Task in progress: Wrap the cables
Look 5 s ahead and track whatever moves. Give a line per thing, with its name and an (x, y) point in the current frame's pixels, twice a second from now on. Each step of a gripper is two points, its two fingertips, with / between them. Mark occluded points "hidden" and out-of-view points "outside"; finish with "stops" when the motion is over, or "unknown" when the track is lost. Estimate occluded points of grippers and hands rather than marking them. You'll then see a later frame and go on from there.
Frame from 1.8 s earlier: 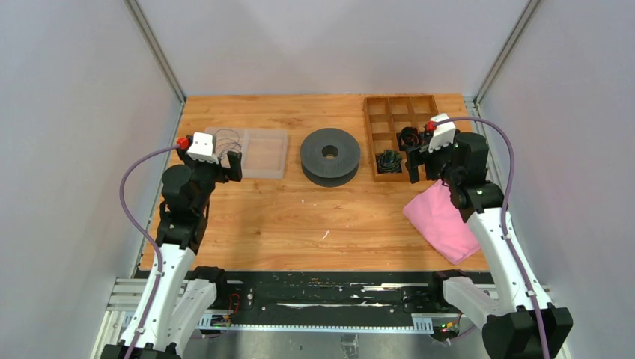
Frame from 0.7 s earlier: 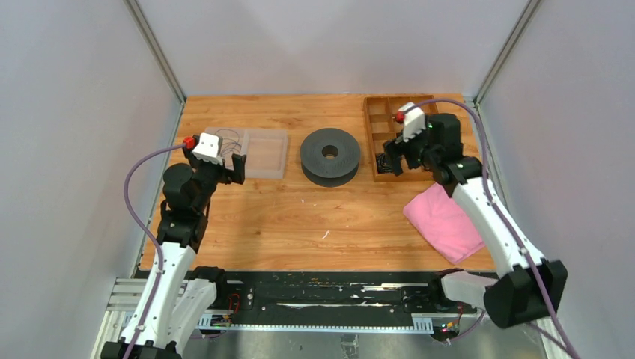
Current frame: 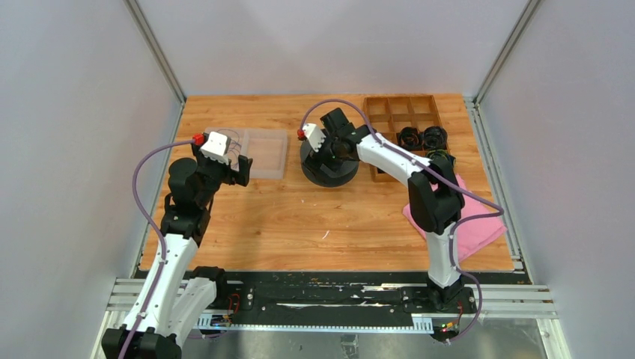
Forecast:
dark grey spool: (329, 157) (330, 160) (339, 179) (347, 194) stops
thin purple-blue cable: (227, 148) (227, 148) (227, 148) (227, 148) (227, 148) (227, 148) (227, 148) (224, 134) (234, 138) (259, 202) (269, 221)
robot's left gripper: (222, 148)/(251, 158) (222, 148)/(252, 158) (223, 150)/(252, 159) (222, 153)/(251, 160) (201, 151)/(228, 151) (204, 159)/(226, 158) (214, 158)/(224, 157) (211, 140)/(211, 140) (210, 118)/(210, 119) (250, 193)/(250, 193) (252, 200)/(258, 211)
robot's right gripper: (317, 181)/(329, 160) (318, 181)/(327, 161) (329, 208)/(335, 188) (338, 221)/(344, 197) (337, 209)/(344, 183) (339, 212)/(347, 187) (342, 209)/(349, 185) (343, 208)/(351, 185) (350, 201)/(361, 179) stops

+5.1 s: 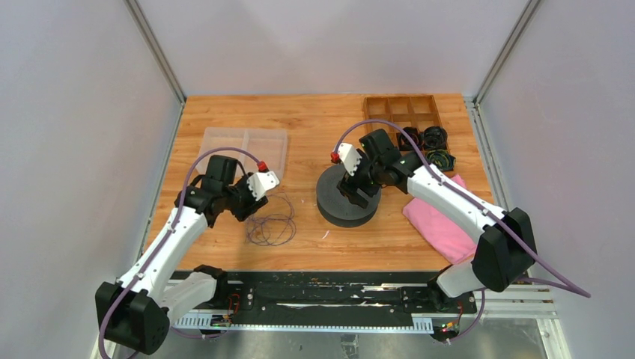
thin purple-blue cable: (270, 222) (270, 222) (271, 221) (275, 216) (279, 210) (287, 212) (272, 216) (262, 216) (257, 215) (265, 203) (276, 186)
robot's left gripper: (250, 198)/(257, 210) (243, 193)/(253, 218) (253, 221)/(259, 246) (255, 223)/(256, 223) (263, 185)/(263, 185) (260, 171)/(260, 171) (233, 207)/(234, 208) (236, 201)/(246, 227) (263, 181)/(275, 204) (273, 198)/(274, 200) (274, 141)/(274, 141)
robot's right gripper: (351, 201)/(361, 180) (351, 202)/(361, 181) (351, 203)/(361, 182) (351, 204)/(361, 183) (325, 187)/(332, 166) (305, 184)/(310, 169) (312, 192)/(319, 176) (313, 194)/(320, 180) (331, 198)/(338, 181) (344, 198)/(353, 182) (340, 184)/(350, 167)

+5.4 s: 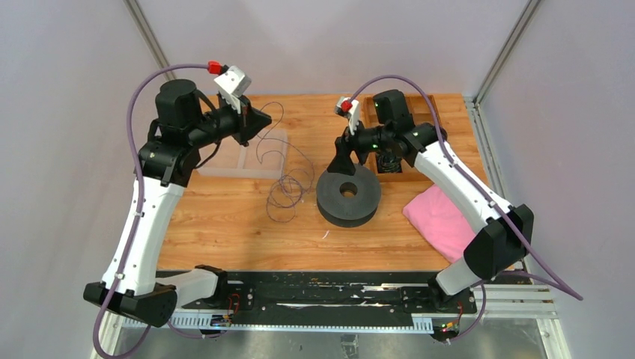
thin purple-blue cable: (284, 174) (282, 179) (272, 169) (278, 135) (263, 191) (266, 201) (269, 202) (270, 203) (270, 204) (270, 204) (271, 199)
robot's left gripper: (271, 118)/(271, 118) (253, 108)/(253, 108) (224, 103)/(224, 103) (179, 123)/(179, 123) (172, 155)/(172, 155) (207, 193)/(208, 194) (203, 189)/(218, 201) (245, 192)/(254, 210) (267, 201)/(269, 216) (270, 206)/(271, 212) (268, 189)/(268, 190)
robot's right gripper: (327, 170)/(335, 152) (299, 184)/(306, 172) (297, 156)/(297, 156) (310, 111)/(310, 111) (290, 163)/(291, 163) (294, 177)/(294, 177) (297, 176)/(300, 172) (317, 184)/(321, 174) (345, 190)/(350, 181) stops

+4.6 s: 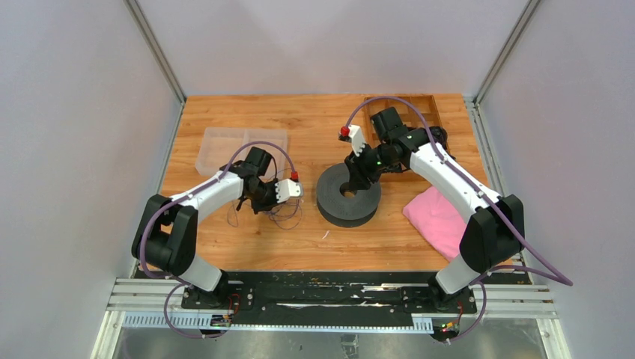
thin purple-blue cable: (270, 204) (271, 196) (265, 178) (268, 177) (261, 168) (256, 162) (269, 177) (261, 187) (255, 191) (259, 195) (265, 199)
robot's left gripper: (270, 208)/(271, 210) (266, 172)/(266, 173) (259, 149)/(259, 149) (264, 151)/(264, 151) (249, 145)/(249, 145) (206, 132)/(206, 132) (166, 123)/(166, 123) (147, 87)/(147, 87) (211, 118)/(211, 118) (264, 179)/(264, 179) (274, 216)/(274, 217)
robot's right gripper: (349, 188)/(354, 181) (349, 188)/(354, 181) (323, 168)/(327, 159) (282, 168)/(285, 158) (288, 168)/(288, 168) (310, 151)/(311, 151) (320, 147)/(320, 146) (294, 178)/(294, 178) (290, 195)/(295, 186) (303, 175)/(308, 159) (349, 167)/(360, 154)

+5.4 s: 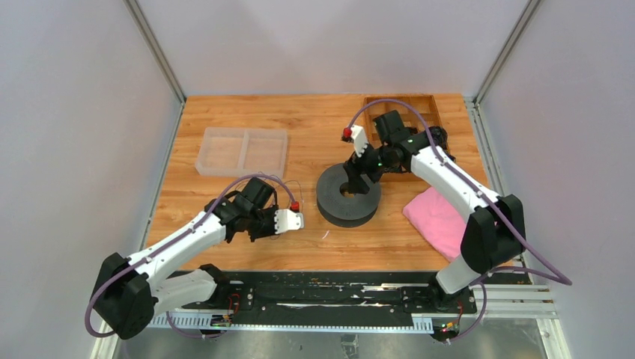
dark grey spool: (348, 195) (348, 195) (348, 195) (349, 196) (348, 198) (347, 193) (347, 186) (343, 184) (337, 177) stops
robot's left gripper: (270, 229)/(270, 232) (263, 231)/(264, 234) (262, 230)/(263, 233) (262, 229)/(262, 233) (262, 228)/(263, 234) (252, 226)/(253, 244) (258, 201)/(263, 227) (289, 180)/(302, 200) (297, 166)/(310, 169) (304, 164)/(313, 163) (312, 166)/(314, 166)
robot's right gripper: (348, 191)/(358, 174) (339, 213)/(348, 194) (339, 219)/(346, 198) (340, 223)/(346, 201) (342, 224)/(347, 203) (336, 217)/(341, 196) (338, 202)/(347, 186) (330, 198)/(341, 184) (326, 193)/(336, 180) stops

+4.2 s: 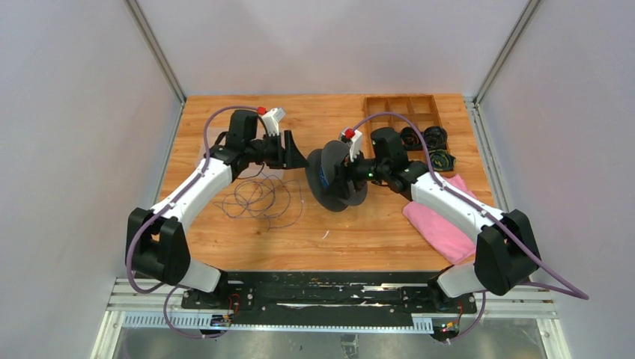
dark grey spool: (335, 176) (335, 175) (335, 175) (334, 174) (333, 174) (332, 173) (324, 172) (319, 172) (314, 172) (315, 174) (317, 176)
robot's left gripper: (298, 163)/(309, 163) (308, 164)/(315, 164) (312, 166)/(314, 165) (310, 166)/(311, 165) (311, 164)/(312, 164) (310, 164)/(311, 164) (303, 164)/(304, 163) (302, 161)/(302, 161) (297, 160)/(298, 160) (303, 163)/(303, 163) (307, 165)/(308, 165)
robot's right gripper: (325, 191)/(336, 179) (324, 191)/(335, 178) (324, 192)/(335, 179) (324, 193)/(335, 179) (326, 191)/(336, 178) (325, 190)/(335, 177) (333, 184)/(344, 169) (338, 181)/(352, 166) stops

